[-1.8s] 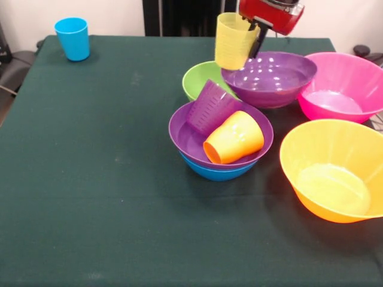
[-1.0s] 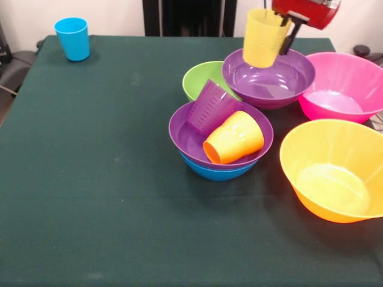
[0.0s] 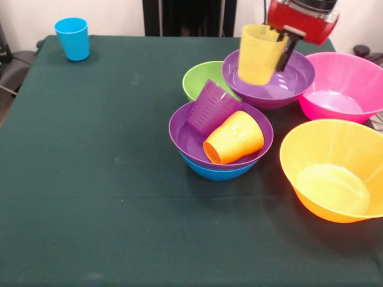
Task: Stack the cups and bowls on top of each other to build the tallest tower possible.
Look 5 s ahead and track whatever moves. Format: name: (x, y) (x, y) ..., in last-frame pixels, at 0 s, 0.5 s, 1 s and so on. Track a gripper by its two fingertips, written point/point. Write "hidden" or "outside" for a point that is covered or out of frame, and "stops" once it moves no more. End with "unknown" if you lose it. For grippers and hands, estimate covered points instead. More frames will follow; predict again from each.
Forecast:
yellow plastic cup: (261, 54) (221, 59) (207, 55) (228, 44) (239, 28) (243, 25) (250, 33) (259, 43) (263, 43) (266, 36) (259, 26)
translucent purple cup: (212, 109) (209, 110) (204, 111) (205, 111) (210, 109) stops
gripper: (277, 70)/(277, 70) (241, 76)/(241, 76) (221, 74)/(221, 74) (239, 65)/(239, 65) (256, 45)/(256, 45) (262, 30)/(262, 30) (268, 47)/(268, 47) (277, 58)/(277, 58) (280, 57)/(280, 57) (284, 52)/(284, 52) (277, 40)/(277, 40)

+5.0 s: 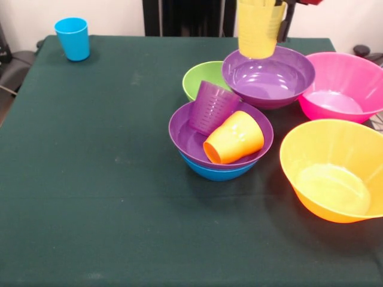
yellow plastic cup: (259, 27) (261, 22) (261, 20) (261, 20) (258, 23) (250, 29) (234, 32) (231, 38) (247, 51) (254, 53) (254, 55)
gripper: (277, 40)/(277, 40) (279, 35)/(279, 35) (280, 34)/(280, 34) (279, 34)/(279, 34) (276, 37)/(276, 37) (268, 42)/(268, 42) (248, 47)/(248, 47) (242, 53)/(242, 53) (262, 65)/(262, 65) (272, 68)/(272, 68) (270, 69)/(270, 69)

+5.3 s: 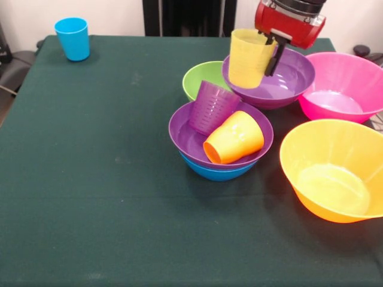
yellow plastic cup: (251, 58) (249, 63) (247, 62) (251, 62) (261, 62) (265, 64) (267, 64) (280, 73) (279, 75) (285, 79) (299, 93)
purple plastic bowl: (269, 77) (267, 76) (263, 75) stops
gripper: (266, 73)/(266, 73) (264, 79)/(264, 79) (259, 79)/(259, 79) (263, 79)/(263, 79) (274, 80)/(274, 80) (280, 81)/(280, 81) (281, 81)/(281, 81) (299, 82)/(280, 73) (306, 77)/(282, 67) (298, 77)/(274, 67) (285, 59)/(261, 50)

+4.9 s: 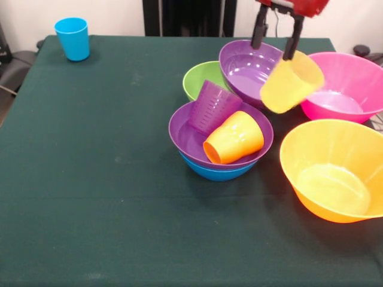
yellow plastic cup: (292, 82) (357, 193) (341, 174) stops
gripper: (284, 59)/(261, 50) (283, 39)/(259, 31) (310, 25)/(284, 18) (242, 11)/(218, 2) outside outside outside outside outside outside outside

